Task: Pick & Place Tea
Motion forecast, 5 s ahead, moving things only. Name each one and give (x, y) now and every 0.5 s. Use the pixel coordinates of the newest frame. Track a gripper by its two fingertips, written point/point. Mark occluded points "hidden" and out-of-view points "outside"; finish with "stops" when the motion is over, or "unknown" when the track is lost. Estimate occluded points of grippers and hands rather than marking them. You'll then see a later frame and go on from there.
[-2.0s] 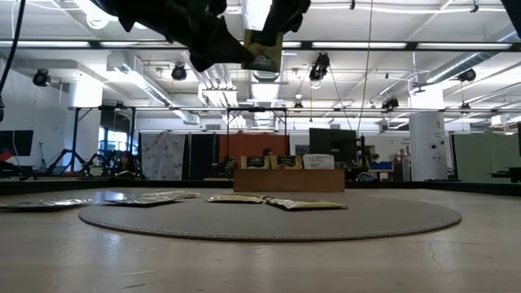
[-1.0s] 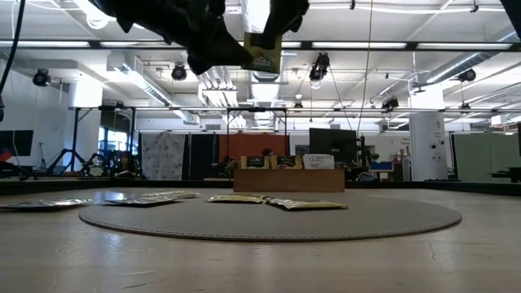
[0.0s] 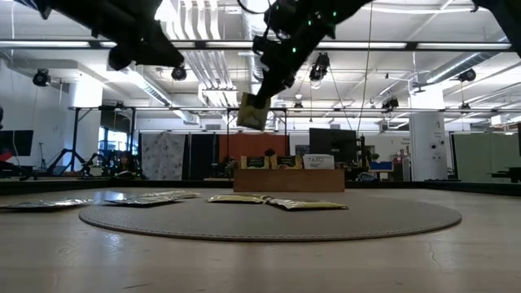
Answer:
yellow-green tea packet: (253, 112) (253, 146) (254, 159) (255, 167) (255, 169) (255, 169) (255, 169) (255, 169) (255, 169) (255, 169) hidden
robot's left gripper: (179, 63)/(183, 59) (179, 87)/(184, 83) (184, 91)/(188, 88) (183, 92)/(187, 89) (181, 96)/(185, 93) (178, 103)/(182, 100) (183, 100)/(187, 93) (191, 106)/(196, 97) (214, 136)/(217, 127) (254, 166)/(255, 156) (270, 194)/(271, 184)
robot's right gripper: (255, 103)/(255, 103) (254, 138)/(254, 138) (252, 155)/(252, 155) (255, 159)/(255, 159) (248, 137)/(249, 136) (262, 122)/(263, 125) (284, 126)/(285, 129) (323, 148)/(325, 152) (315, 179)/(322, 185) (315, 189)/(326, 196) (322, 203)/(337, 212)

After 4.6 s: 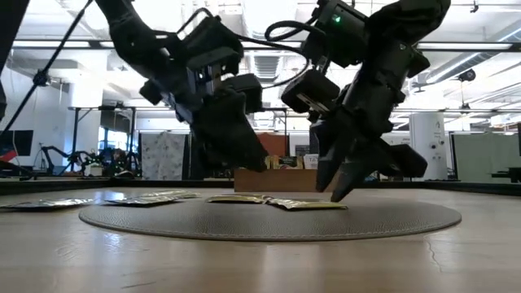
yellow-green tea packet: (307, 204) (308, 202) (309, 199) (310, 182) (312, 117) (311, 75) (304, 66) (297, 58) (294, 53) stops
round grey mat: (270, 216) (263, 216) (256, 215) stops
silver foil tea packet: (142, 200) (137, 200) (132, 200) stops
robot's left gripper: (261, 168)/(262, 157) (276, 199)/(278, 188) (288, 207)/(291, 197) (294, 175)/(297, 164) (279, 63)/(283, 51) (271, 51)/(272, 39) (255, 83)/(256, 74) (259, 67)/(260, 58) (262, 62)/(261, 54) (281, 52)/(281, 45) (285, 52)/(284, 44)
robot's right gripper: (320, 191)/(332, 199) (319, 202)/(334, 212) (315, 199)/(326, 207) (312, 182)/(312, 182) (338, 100)/(338, 100) (307, 78)/(307, 77) (302, 67)/(302, 67) (302, 64)/(301, 64) (299, 45)/(299, 45) stops

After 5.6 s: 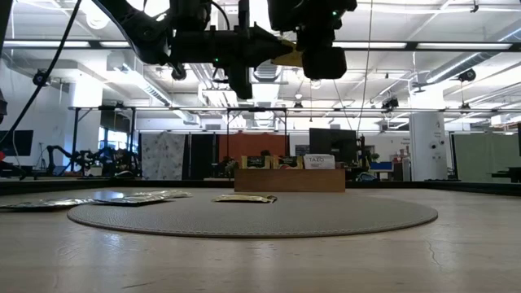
yellow-green tea packet: (290, 53) (289, 55) (274, 69) (262, 86) (252, 105) (252, 145) (243, 162) (246, 166) (247, 168) stops
robot's left gripper: (289, 49)/(289, 49) (284, 55)/(284, 55) (270, 70)/(270, 70) (248, 106)/(248, 106) (242, 105)/(242, 105) (243, 141)/(243, 141) (233, 159)/(233, 159) (237, 161)/(237, 161) (238, 159)/(237, 160) (234, 119)/(235, 120) (182, 107)/(181, 104)
robot's right gripper: (299, 48)/(299, 47) (297, 50)/(297, 50) (296, 50)/(296, 50) (316, 58)/(325, 59) (338, 56)/(344, 57) (361, 64)/(365, 65) (369, 61)/(372, 62) (375, 68)/(379, 68) (374, 68)/(377, 68) (370, 68)/(374, 68) (325, 63)/(329, 66)

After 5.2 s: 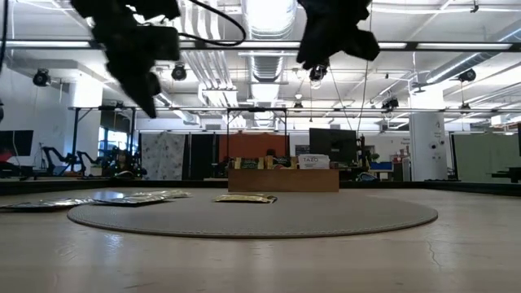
yellow-green tea packet: (46, 204) (46, 204) (46, 204) (72, 201) (97, 198) (109, 196) (101, 197) (93, 198) (117, 195) (126, 195) (129, 195)
round grey mat: (252, 214) (252, 214) (252, 214) (262, 213) (272, 213) (278, 212) stops
gold foil tea packet: (245, 199) (245, 199) (245, 199) (252, 198) (258, 198) (262, 198) stops
silver foil tea packet: (130, 200) (130, 200) (130, 200) (141, 199) (151, 198) (157, 198) (157, 198) (157, 198) (174, 195) (181, 194) (182, 195)
pale foil tea packet: (162, 195) (162, 195) (162, 195) (171, 194) (180, 194) (186, 194) (186, 194) (186, 194) (189, 194) stops
robot's left gripper: (153, 114)/(151, 111) (35, 153)/(23, 147) (31, 189)/(20, 182) (82, 213)/(81, 212) (92, 213)/(99, 210) (134, 170)/(140, 164) (110, 193)/(110, 192) (73, 209)/(78, 207) (98, 204)/(106, 200) (93, 214)/(102, 209) (93, 214)/(102, 208)
robot's right gripper: (302, 63)/(306, 67) (301, 84)/(306, 89) (307, 97)/(313, 103) (303, 100)/(308, 105) (296, 97)/(301, 101) (297, 101)/(302, 105) (294, 99)/(299, 104) (258, 125)/(264, 130) (178, 148)/(184, 154) (130, 139)/(150, 159) (158, 186)/(182, 201)

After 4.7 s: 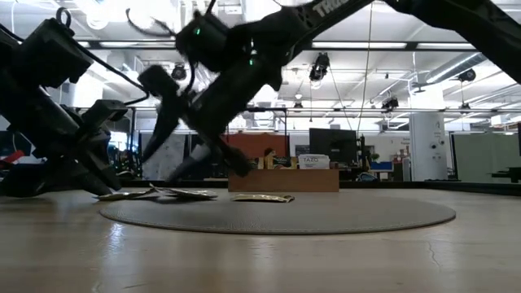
yellow-green tea packet: (125, 195) (131, 195) (137, 196) (142, 196) (145, 196) (146, 190) (144, 192) (144, 195) (148, 195) (156, 193) (163, 192)
robot's left gripper: (94, 214)/(102, 208) (94, 214)/(103, 208) (111, 202)/(119, 195) (122, 195)/(130, 188) (126, 198)/(133, 191) (121, 204)/(128, 198) (142, 155)/(146, 146) (115, 180)/(121, 172) (112, 197)/(118, 191) (133, 174)/(138, 167) (127, 197)/(134, 192)
robot's right gripper: (140, 158)/(162, 177) (161, 178)/(185, 194) (160, 172)/(181, 188) (153, 179)/(174, 195) (158, 182)/(174, 194) (166, 188)/(166, 188) (198, 144)/(198, 144) (194, 137)/(195, 137) (178, 160)/(190, 172) (177, 162)/(190, 174) (177, 177)/(192, 190)

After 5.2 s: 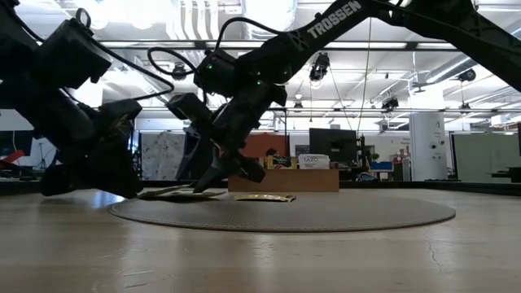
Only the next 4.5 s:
yellow-green tea packet: (166, 191) (171, 190) (180, 177) (231, 139) (248, 140) (249, 149) (251, 154) (240, 149) (238, 139) (242, 132)
round grey mat: (282, 211) (291, 211) (297, 211) stops
silver foil tea packet: (189, 196) (197, 196) (211, 197) stops
robot's left gripper: (127, 205)/(133, 200) (136, 203)/(142, 198) (146, 191)/(152, 185) (169, 108)/(173, 99) (169, 98)/(172, 90) (168, 104)/(171, 96) (167, 105)/(171, 97) stops
robot's right gripper: (177, 179)/(193, 191) (180, 178)/(192, 187) (185, 168)/(186, 168) (241, 123)/(241, 123) (259, 132)/(259, 132) (255, 144)/(255, 144) (263, 148)/(263, 148) (252, 143)/(252, 143) (247, 146)/(247, 146) (264, 134)/(264, 134)

